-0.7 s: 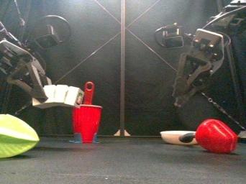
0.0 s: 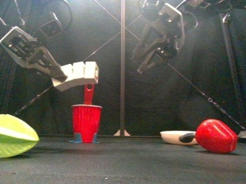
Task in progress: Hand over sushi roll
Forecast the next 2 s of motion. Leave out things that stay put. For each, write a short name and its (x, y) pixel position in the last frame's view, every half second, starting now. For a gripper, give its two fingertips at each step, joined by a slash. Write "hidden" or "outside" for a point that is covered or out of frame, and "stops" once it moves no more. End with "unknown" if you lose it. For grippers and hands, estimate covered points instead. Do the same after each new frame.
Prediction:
white segmented sushi roll: (76, 76) (89, 70) (97, 66) (99, 65) (99, 65)
left gripper: (65, 80)/(61, 80) (79, 74)/(73, 77) (88, 70)/(80, 75) (90, 68)/(82, 74) (91, 69)/(82, 74)
right gripper: (133, 60)/(140, 72) (115, 54)/(126, 66) (102, 51)/(118, 62) (98, 53)/(116, 63) (97, 58)/(113, 63)

